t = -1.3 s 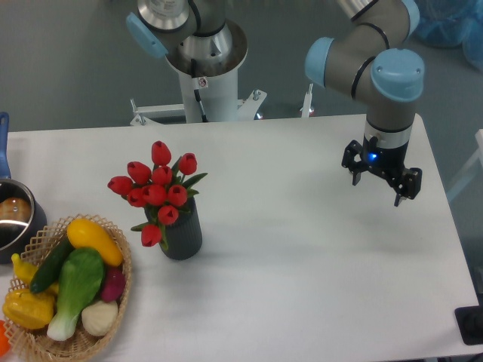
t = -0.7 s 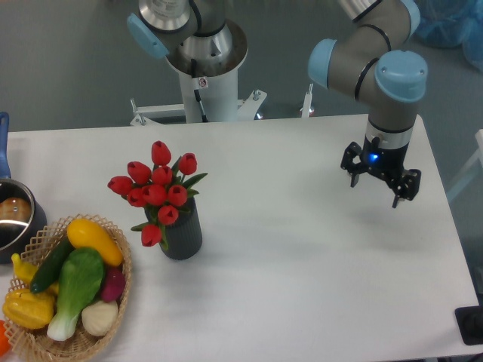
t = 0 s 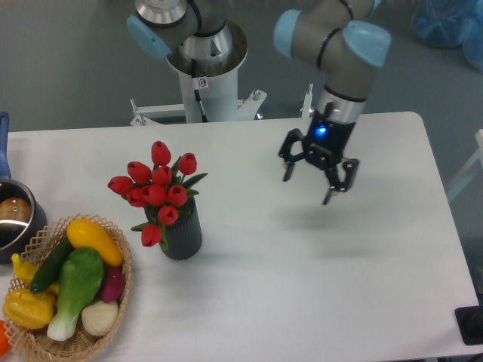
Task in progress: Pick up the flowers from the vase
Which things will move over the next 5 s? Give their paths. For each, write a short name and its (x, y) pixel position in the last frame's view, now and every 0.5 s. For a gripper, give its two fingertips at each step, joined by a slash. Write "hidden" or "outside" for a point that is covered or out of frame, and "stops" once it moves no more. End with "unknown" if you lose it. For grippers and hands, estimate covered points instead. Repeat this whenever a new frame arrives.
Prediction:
red tulip bouquet: (158, 195) (158, 195) (158, 195) (158, 194) (155, 195) (151, 197) (153, 194) (162, 184) (179, 168) (204, 141) (250, 119)
gripper: (329, 198)/(291, 178) (255, 211)/(222, 183) (232, 216)/(200, 185) (212, 212)/(181, 179) (203, 207)/(172, 172) (173, 193)/(173, 193) (178, 190)/(178, 190) (184, 178)/(184, 178) (203, 157)/(203, 157) (219, 134)/(219, 134) (261, 102)/(261, 102)

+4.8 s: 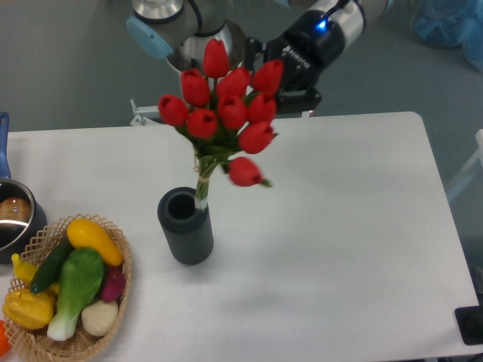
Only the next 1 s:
red tulip bouquet: (220, 122) (286, 115) (337, 183)
gripper: (237, 116)/(237, 116) (295, 98)/(295, 98) (354, 165)/(354, 165)

